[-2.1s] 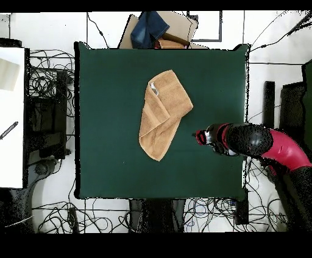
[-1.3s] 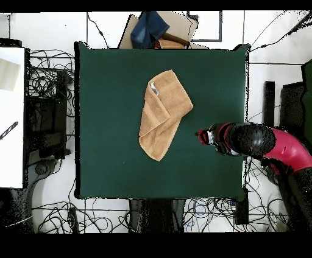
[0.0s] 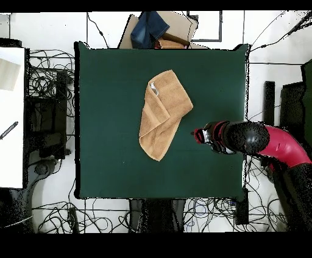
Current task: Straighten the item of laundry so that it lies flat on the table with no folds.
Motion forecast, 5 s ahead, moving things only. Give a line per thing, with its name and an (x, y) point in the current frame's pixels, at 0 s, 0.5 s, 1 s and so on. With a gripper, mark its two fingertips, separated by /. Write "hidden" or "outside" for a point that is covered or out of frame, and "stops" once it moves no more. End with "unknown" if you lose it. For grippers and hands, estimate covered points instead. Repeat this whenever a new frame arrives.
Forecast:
robot gripper: (191, 133)/(200, 135) (191, 131)/(200, 133) (190, 129)/(199, 132) (187, 127)/(197, 130) (185, 125)/(195, 128) (184, 123)/(194, 126) (182, 122)/(192, 124) (178, 120)/(188, 122) (178, 117)/(188, 120) (174, 117)/(184, 119) (160, 124)/(171, 123)

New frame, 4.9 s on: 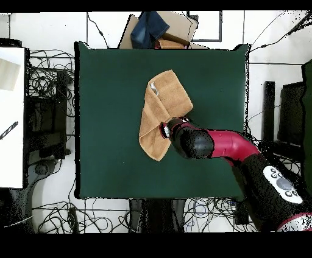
robot gripper: (160, 123)/(171, 123) (158, 128)/(169, 127) (158, 130)/(169, 129) (155, 131)/(166, 130) (154, 130)/(165, 132) (155, 130)/(165, 134) (149, 132)/(159, 135) (143, 134)/(154, 137) (140, 136)/(150, 139) (137, 138)/(147, 141) (134, 141)/(144, 143)

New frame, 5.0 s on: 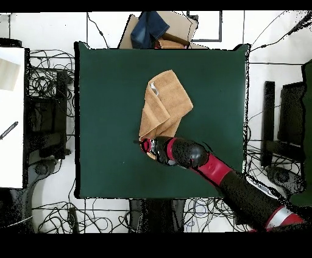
robot gripper: (134, 141)/(144, 144) (135, 141)/(145, 142) (138, 135)/(148, 137) (139, 134)/(149, 135) (141, 130)/(151, 132) (144, 125)/(155, 127) (147, 122)/(157, 124) (145, 122)/(156, 124) (148, 119)/(158, 121) (150, 118)/(160, 119) (153, 117)/(163, 119)

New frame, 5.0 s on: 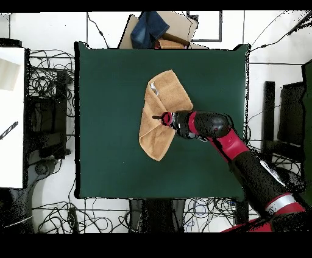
robot gripper: (153, 117)/(163, 119) (152, 118)/(162, 120) (152, 119)/(162, 120) (152, 120)/(162, 121) (156, 115)/(167, 116) (159, 113)/(169, 114) stops

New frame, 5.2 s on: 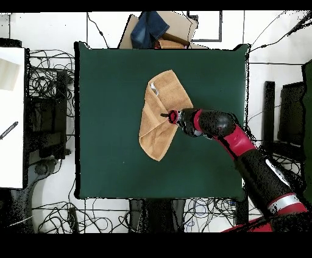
robot gripper: (161, 115)/(171, 116) (162, 114)/(172, 115) (164, 113)/(175, 115) (166, 113)/(176, 115) (165, 114)/(175, 117) (159, 117)/(169, 121) (155, 120)/(165, 123) (153, 120)/(163, 123) (152, 121)/(162, 124) (150, 123)/(160, 125) (149, 123)/(159, 126)

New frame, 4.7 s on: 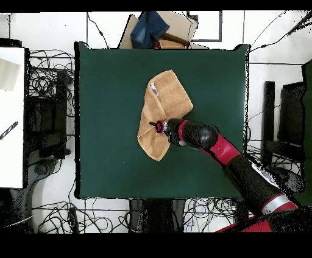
robot gripper: (149, 123)/(159, 126) (149, 123)/(159, 126) (151, 124)/(162, 126) (152, 124)/(163, 126) (153, 124)/(163, 126) (152, 124)/(162, 126) (151, 124)/(161, 125) (151, 124)/(161, 125) (152, 123)/(162, 124) (154, 123)/(160, 124) (156, 122)/(158, 123)

